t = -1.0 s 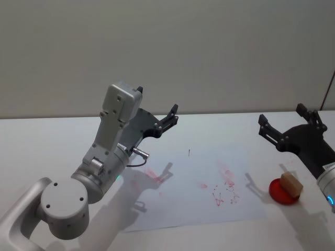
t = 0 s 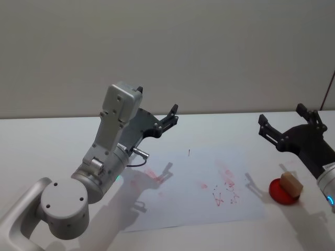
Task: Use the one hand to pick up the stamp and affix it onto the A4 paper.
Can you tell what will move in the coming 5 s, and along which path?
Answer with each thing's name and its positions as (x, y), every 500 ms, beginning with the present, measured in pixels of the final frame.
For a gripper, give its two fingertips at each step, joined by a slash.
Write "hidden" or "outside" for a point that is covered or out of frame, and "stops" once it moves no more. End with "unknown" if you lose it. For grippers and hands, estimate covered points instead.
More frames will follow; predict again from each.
wooden stamp: (291, 185) (291, 185) (291, 185) (291, 185) (291, 185) (291, 185) (287, 185) (282, 180) (271, 164) (242, 148) (212, 152)
robot's right gripper: (261, 120)/(297, 109) (268, 125)/(304, 115) (293, 149)/(330, 141) (285, 165)/(319, 156) (273, 179)/(304, 170) (269, 184)/(295, 175) (274, 183)/(287, 179) (277, 182)/(284, 180) (264, 161)/(271, 158) (234, 145)/(239, 141) (198, 153)/(203, 148)

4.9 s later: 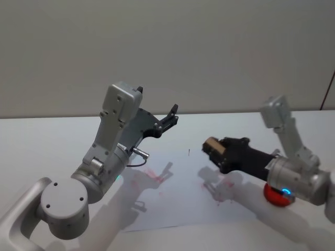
wooden stamp: (215, 149) (202, 166) (188, 183) (189, 166) (197, 142) (230, 130) (268, 144) (280, 160) (285, 175) (285, 184) (284, 186)
robot's right gripper: (205, 148)/(210, 144) (183, 175)/(187, 170) (180, 186)/(184, 180) (178, 179)/(182, 174) (186, 141)/(191, 135) (218, 126)/(224, 121) (260, 141)/(266, 137) (275, 162)/(282, 159) (277, 174)/(283, 171) (276, 179)/(285, 176) (269, 183)/(291, 174)

